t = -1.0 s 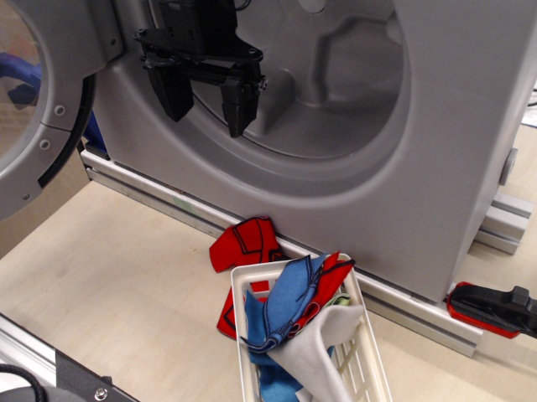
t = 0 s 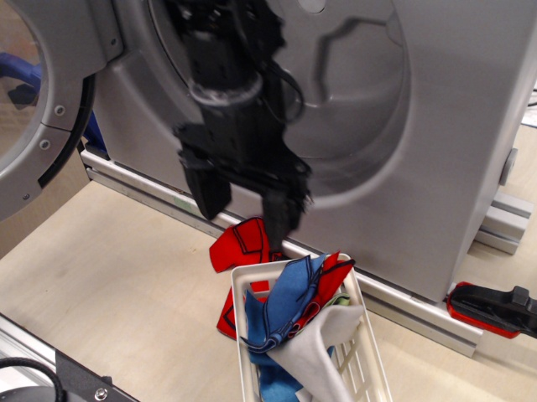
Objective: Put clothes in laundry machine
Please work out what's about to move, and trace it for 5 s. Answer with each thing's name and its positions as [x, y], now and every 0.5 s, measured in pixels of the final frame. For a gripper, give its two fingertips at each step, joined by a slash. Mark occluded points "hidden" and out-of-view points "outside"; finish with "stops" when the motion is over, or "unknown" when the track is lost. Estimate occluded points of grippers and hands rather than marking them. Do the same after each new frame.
light grey cloth: [319, 353] [319, 353] [319, 353] [312, 360] [310, 362] [306, 358] [319, 343] [295, 298] [237, 227] [263, 188] [293, 184]
blue cloth with dark trim: [286, 301] [286, 301] [286, 301] [272, 312] [268, 320] [264, 326] [261, 303] [236, 238] [193, 165] [220, 122] [253, 106]
red cloth with black trim: [324, 289] [323, 290] [322, 291] [301, 300] [295, 310] [286, 311] [285, 276] [275, 198] [240, 111] [258, 69] [281, 67]
black robot gripper: [211, 219]/[276, 248] [256, 254]/[323, 290] [289, 298]/[354, 343] [256, 296]/[323, 332] [260, 315]/[315, 341] [267, 325]/[294, 336] [274, 305]/[289, 312] [256, 234]/[272, 241] [219, 156]/[235, 164] [243, 111]/[259, 118] [268, 94]/[284, 100]

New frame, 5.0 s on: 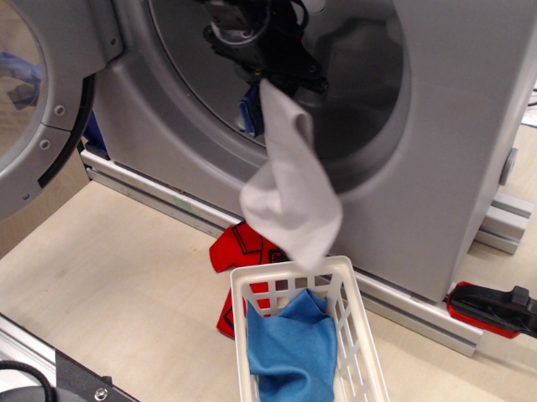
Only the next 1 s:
light grey cloth: [293, 184] [296, 167] [300, 163]
blue cloth with dark trim: [253, 106] [283, 95] [315, 95]
red cloth with black trim: [281, 67] [306, 67] [333, 73]
black robot gripper: [268, 94]/[284, 100] [296, 85]/[312, 91] [326, 88]/[341, 93]

